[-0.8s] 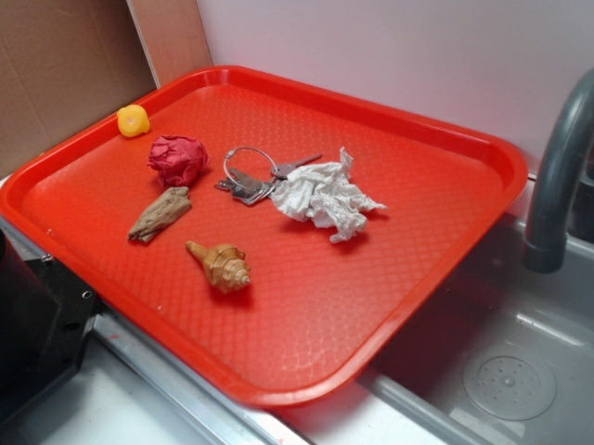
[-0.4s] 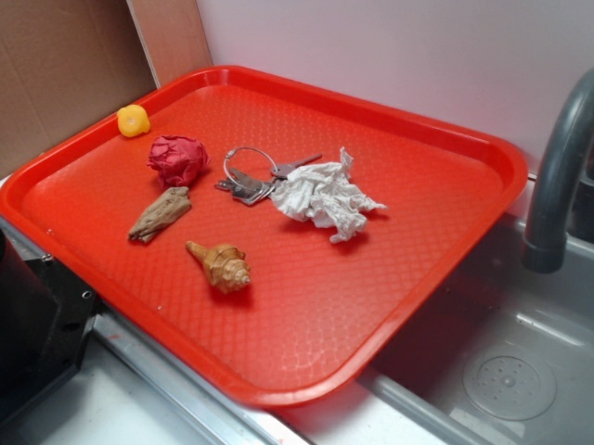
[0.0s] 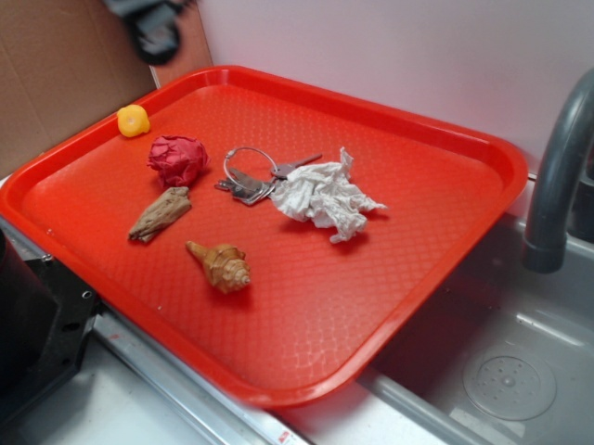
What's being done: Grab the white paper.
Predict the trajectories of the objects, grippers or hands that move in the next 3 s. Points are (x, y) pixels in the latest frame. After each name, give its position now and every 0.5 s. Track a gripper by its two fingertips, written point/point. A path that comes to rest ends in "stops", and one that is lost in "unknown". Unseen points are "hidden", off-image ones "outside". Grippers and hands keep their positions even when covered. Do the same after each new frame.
crumpled white paper: (324, 197) (324, 197) (324, 197) (324, 197) (323, 199) (304, 200) (260, 184)
robot's right gripper: (139, 26)/(168, 66) (191, 32)/(213, 86) (275, 102)/(279, 151) (351, 154)/(343, 210) (350, 194)/(338, 248) (323, 204)/(318, 245) (277, 199)/(279, 219)

